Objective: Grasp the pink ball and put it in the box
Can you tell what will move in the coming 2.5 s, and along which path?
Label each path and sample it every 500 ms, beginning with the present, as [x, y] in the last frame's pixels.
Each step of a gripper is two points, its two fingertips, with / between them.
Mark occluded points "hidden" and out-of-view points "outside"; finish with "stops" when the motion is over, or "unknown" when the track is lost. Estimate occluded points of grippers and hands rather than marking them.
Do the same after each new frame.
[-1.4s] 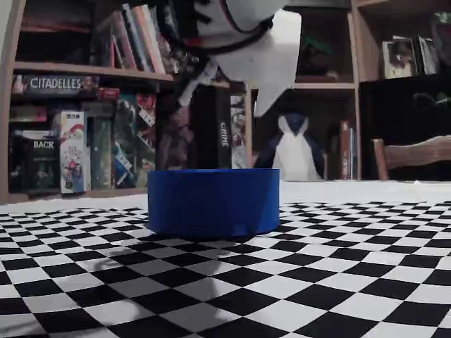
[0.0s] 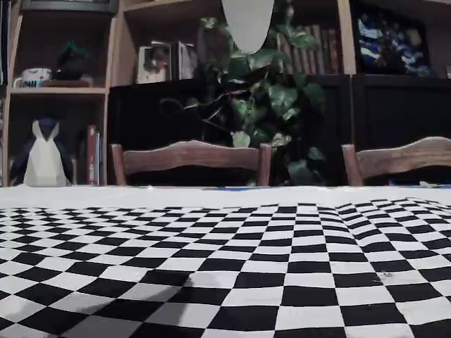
white robot gripper: [245, 49]/[250, 52] [255, 180]/[259, 185] [255, 192]/[259, 197] [255, 203]/[259, 208] [255, 210]/[259, 215] [255, 210]/[259, 215]

